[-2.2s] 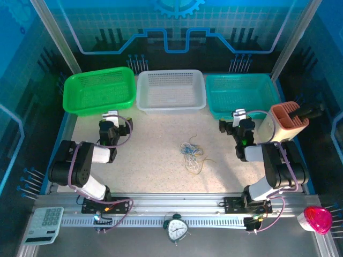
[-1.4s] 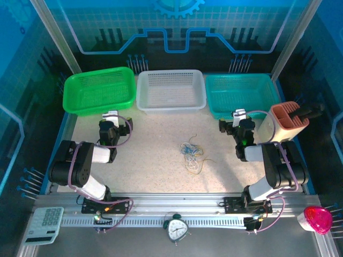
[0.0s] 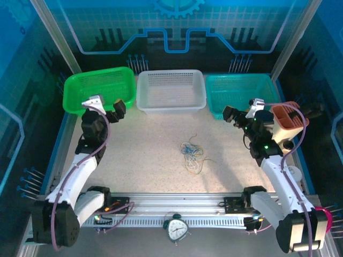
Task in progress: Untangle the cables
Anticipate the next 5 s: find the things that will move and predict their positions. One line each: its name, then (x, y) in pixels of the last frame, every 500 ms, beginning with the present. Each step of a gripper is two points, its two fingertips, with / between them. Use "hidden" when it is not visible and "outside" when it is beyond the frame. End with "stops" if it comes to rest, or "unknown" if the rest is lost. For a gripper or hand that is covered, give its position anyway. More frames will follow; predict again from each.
yellow cable: (197, 161) (197, 161) (196, 161) (191, 158) (188, 156) stops
yellow cable: (194, 147) (194, 147) (192, 147) (182, 146) (178, 146) stops
white cable: (191, 157) (191, 157) (191, 157) (187, 156) (185, 155) stops
blue cable: (189, 150) (189, 150) (187, 150) (183, 150) stops
robot's left gripper: (100, 104)/(119, 100) (130, 118)/(148, 118) (139, 129)/(156, 129) (139, 129)/(157, 129) (141, 131)/(158, 132) (145, 135)/(163, 137) (148, 134)/(166, 137) stops
robot's right gripper: (228, 107)/(245, 110) (201, 135)/(214, 136) (190, 155)/(201, 156) (182, 148)/(188, 148) (181, 139)/(190, 139) (204, 149)/(211, 150) (202, 150)/(206, 151) (201, 149)/(206, 150) (204, 147)/(209, 149) (202, 149)/(207, 151) (201, 148)/(205, 149)

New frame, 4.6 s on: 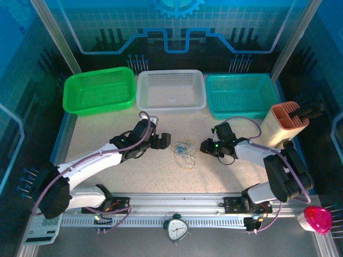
yellow cable: (188, 155) (188, 155) (187, 149) (185, 141) (184, 135) (183, 129) (183, 116) (183, 103) (180, 99) (179, 98) (176, 91)
yellow cable: (179, 145) (179, 145) (175, 146) (170, 146) (170, 148) (172, 149) (175, 150) (177, 151) (178, 150) stops
white cable: (185, 154) (185, 154) (183, 148) (180, 142) (181, 142) (182, 142) (182, 140) (182, 139) (184, 141) stops
robot's left gripper: (149, 135)/(167, 137) (149, 135)/(167, 137) (148, 133)/(166, 135) (144, 127)/(162, 129) (146, 121)/(164, 123) (147, 115)/(165, 119) (149, 110)/(167, 115) (151, 103)/(168, 109) (155, 87)/(172, 98) (162, 81)/(179, 93) (154, 85)/(171, 95)
robot's right gripper: (202, 149)/(206, 150) (202, 148)/(203, 149) (194, 125)/(194, 125) (184, 114)/(184, 114) (184, 102)/(185, 102) (186, 94)/(186, 94) (191, 74)/(192, 74) (195, 64)/(195, 64) (194, 58)/(195, 58) (192, 58)/(192, 58) (184, 52)/(185, 52)

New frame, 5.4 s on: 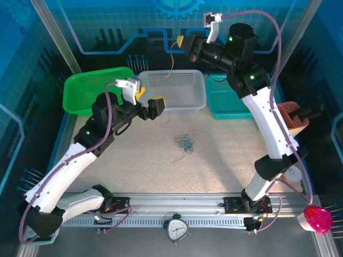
yellow cable: (167, 85) (171, 70) (162, 84) (163, 92) (166, 93) stops
yellow cable: (180, 149) (180, 149) (180, 149) (180, 149) (180, 149) (180, 149) (180, 149) (180, 149) (180, 149) (181, 147) (180, 141)
white cable: (185, 142) (185, 142) (185, 142) (185, 142) (185, 142) (185, 142) (185, 142) (185, 142) (185, 142) (187, 137) (186, 126)
blue cable: (186, 144) (186, 144) (186, 144) (186, 144) (186, 144) (186, 144) (186, 144) (186, 144) (186, 144) (187, 140) (186, 133)
robot's left gripper: (145, 89)/(164, 97) (137, 94)/(156, 100) (135, 97)/(154, 101) (136, 97)/(154, 99) (138, 102)/(155, 102) (141, 109)/(158, 109) (152, 120)/(169, 121) (154, 121)/(170, 122) stops
robot's right gripper: (178, 39)/(179, 39) (180, 23)/(181, 23) (170, 53)/(170, 53) (170, 84)/(171, 84) (170, 88)/(179, 89) (186, 102)/(197, 103) (195, 123)/(205, 127) (195, 130)/(203, 136) (193, 130)/(200, 136) (195, 130)/(196, 130) (189, 110)/(189, 110)

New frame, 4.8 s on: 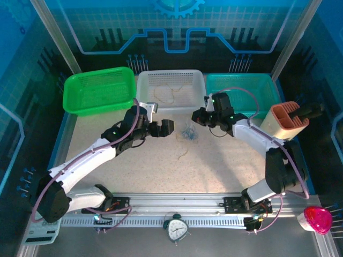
yellow cable: (183, 143) (176, 138) (178, 132) (172, 134) (168, 136) (170, 134) (170, 137) (169, 137) (167, 135) (166, 133) (171, 137)
white cable: (189, 130) (182, 119) (180, 117) (176, 119) (173, 121) (173, 121) (174, 123) (173, 120) (173, 116) (173, 115) (172, 119)
blue cable: (189, 134) (181, 130) (180, 127) (176, 130) (172, 132) (174, 130) (174, 134) (173, 132) (172, 129) (172, 127) (177, 132)
robot's left gripper: (156, 123)/(172, 124) (153, 118)/(170, 121) (156, 115)/(170, 118) (163, 109)/(171, 112) (168, 112)/(173, 115) (170, 111)/(173, 113) (172, 112)/(172, 112) (172, 109)/(172, 109) (170, 106)/(170, 106) (170, 106)/(170, 106) (167, 100)/(167, 100)
robot's right gripper: (192, 118)/(192, 118) (188, 107)/(188, 107) (184, 106)/(184, 106) (179, 109)/(180, 109) (177, 110)/(177, 110) (176, 111)/(176, 111) (175, 111)/(175, 111) (179, 115)/(187, 113) (180, 132)/(190, 129) (178, 129)/(180, 129) (184, 137)/(184, 137)

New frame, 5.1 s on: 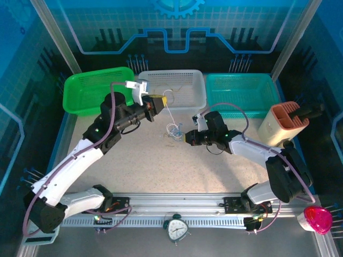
yellow cable: (173, 138) (176, 140) (183, 149) (180, 153) (168, 152) (166, 156) (166, 155) (167, 150) (170, 159) (171, 155) (169, 154)
white cable: (171, 119) (168, 115) (163, 110) (160, 111) (159, 116) (166, 116) (167, 115) (161, 112) (161, 115) (167, 112) (165, 112)
blue cable: (178, 134) (179, 134) (181, 135) (172, 138) (156, 140) (165, 137) (165, 137) (157, 137) (157, 142) (167, 132) (163, 134)
robot's left gripper: (165, 98)/(165, 98) (156, 86)/(156, 86) (139, 71)/(139, 71) (144, 77)/(144, 77) (153, 82)/(153, 82) (159, 84)/(159, 84) (163, 82)/(163, 83) (155, 65)/(155, 65) (155, 66)/(155, 66) (157, 69)/(157, 69) (159, 69)/(159, 69)
robot's right gripper: (185, 138)/(185, 138) (187, 141)/(187, 141) (190, 142)/(190, 142) (188, 140)/(195, 139) (178, 136)/(188, 132) (166, 133)/(175, 129) (166, 132)/(168, 132) (171, 142)/(174, 141) (171, 142)/(177, 140) (176, 139)/(183, 135) (168, 139)/(176, 134)

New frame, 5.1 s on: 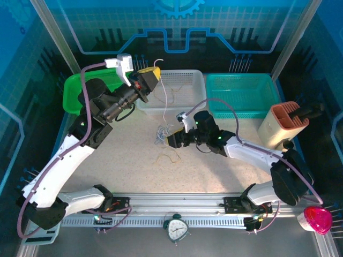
yellow cable: (168, 155) (169, 151) (169, 147) (169, 144) (164, 146) (160, 148) (160, 149) (175, 144) (188, 146) (179, 155) (184, 150)
white cable: (165, 112) (162, 106) (159, 101) (158, 99) (163, 111) (168, 121) (172, 120) (183, 110) (186, 108) (179, 115) (178, 116)
blue cable: (162, 135) (162, 133) (163, 131) (163, 132) (161, 144) (160, 153) (161, 154) (173, 145) (179, 141) (169, 146) (172, 143)
robot's left gripper: (158, 69)/(159, 69) (157, 67)/(157, 67) (154, 62)/(154, 62) (134, 45)/(134, 46) (156, 73)/(157, 73) (161, 80)/(161, 80) (168, 81)/(169, 81) (146, 100)/(161, 106) (157, 126)/(169, 131) (165, 129)/(173, 133) (171, 131)/(177, 134)
robot's right gripper: (167, 139)/(174, 135) (167, 135)/(168, 135) (171, 135)/(172, 135) (178, 144)/(179, 144) (179, 128)/(186, 125) (173, 114)/(182, 106) (165, 106)/(166, 106) (177, 93)/(177, 93) (178, 90)/(179, 89) (171, 89)/(171, 89) (167, 90)/(167, 90)

